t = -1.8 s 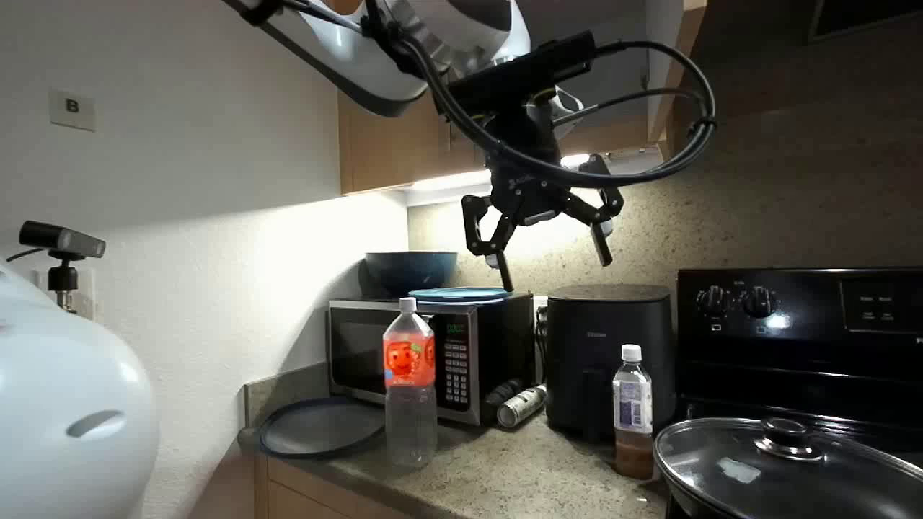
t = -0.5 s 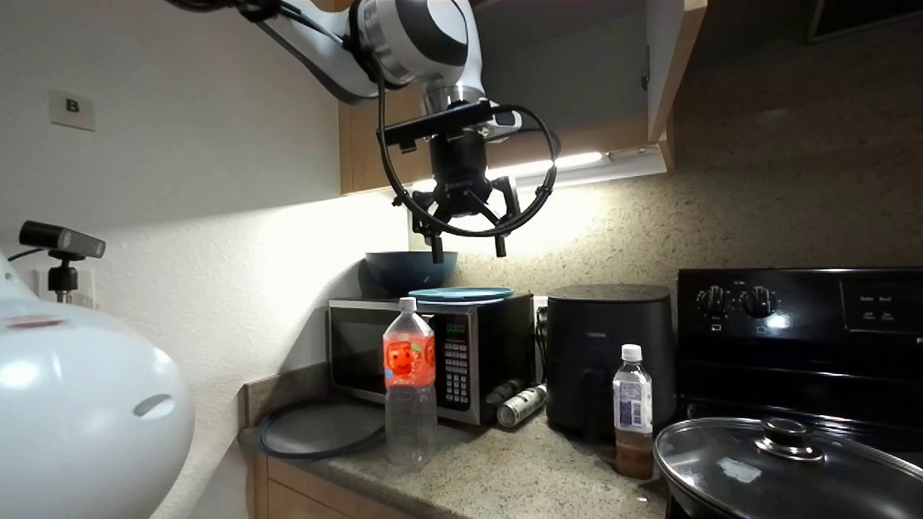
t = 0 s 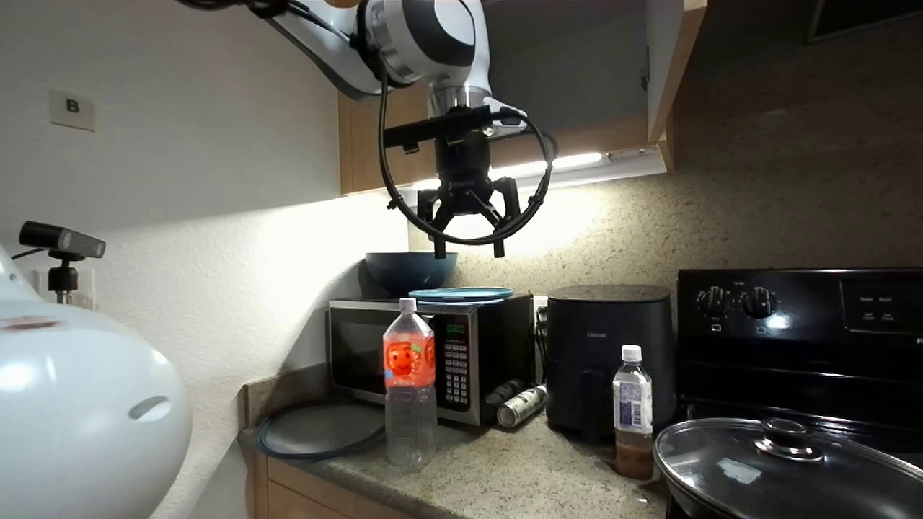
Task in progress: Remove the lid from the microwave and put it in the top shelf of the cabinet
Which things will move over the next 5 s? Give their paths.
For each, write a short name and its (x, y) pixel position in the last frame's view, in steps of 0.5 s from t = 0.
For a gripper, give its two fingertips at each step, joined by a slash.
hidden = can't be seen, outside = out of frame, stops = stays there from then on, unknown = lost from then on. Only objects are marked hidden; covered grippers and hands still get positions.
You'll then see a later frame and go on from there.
round blue-rimmed lid: (460, 294) (460, 294) (460, 294) (460, 294) (460, 294) (460, 294) (460, 294) (460, 294) (459, 293) (455, 288) (448, 250)
gripper: (499, 257)/(445, 259) (466, 269)/(431, 255) (463, 281)/(434, 266) (465, 282)/(438, 265) (474, 300)/(454, 281) (492, 298)/(473, 280) (503, 296)/(483, 278) (502, 305)/(484, 288) (498, 307)/(489, 298) (494, 288)/(492, 285) (478, 242)/(476, 239)

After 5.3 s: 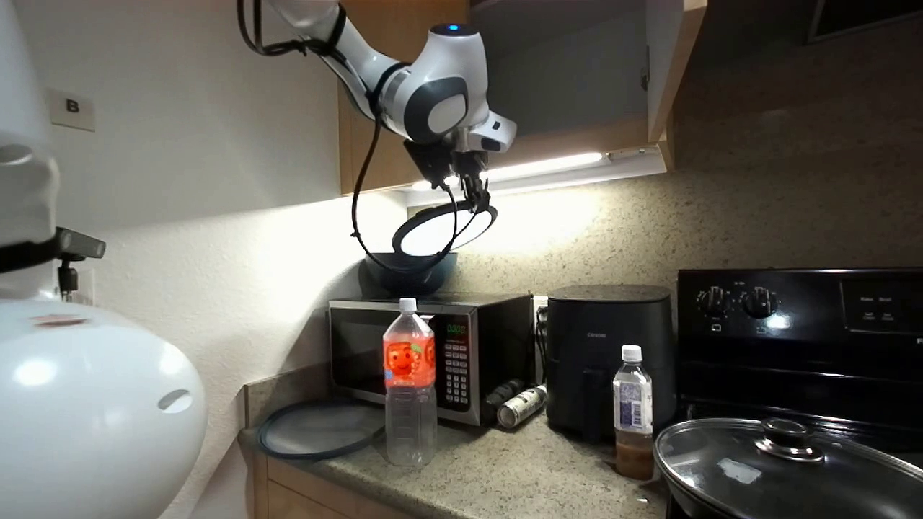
round blue-rimmed lid: (444, 229) (474, 184) (495, 148) (482, 120) (472, 95) (484, 96) (527, 106) (539, 92) (535, 106) (535, 117) (537, 121)
gripper: (474, 214)/(472, 212) (503, 168)/(501, 165) (532, 131)/(530, 127) (531, 72)/(529, 68) (503, 82)/(501, 78) (513, 78)/(512, 75) (565, 95)/(565, 92) (571, 77)/(570, 74) (568, 87)/(567, 84) (567, 109)/(566, 107) (578, 109)/(574, 103)

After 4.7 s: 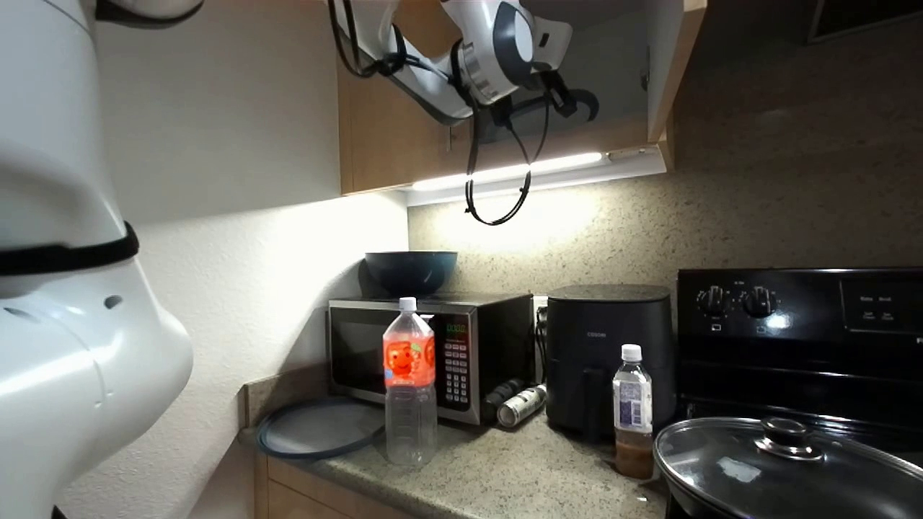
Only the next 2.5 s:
gripper: (573, 107)/(572, 105) (580, 116)/(574, 105) (579, 120)/(566, 98) (579, 118)/(565, 94) (587, 87)/(571, 63) (589, 81)/(573, 57)

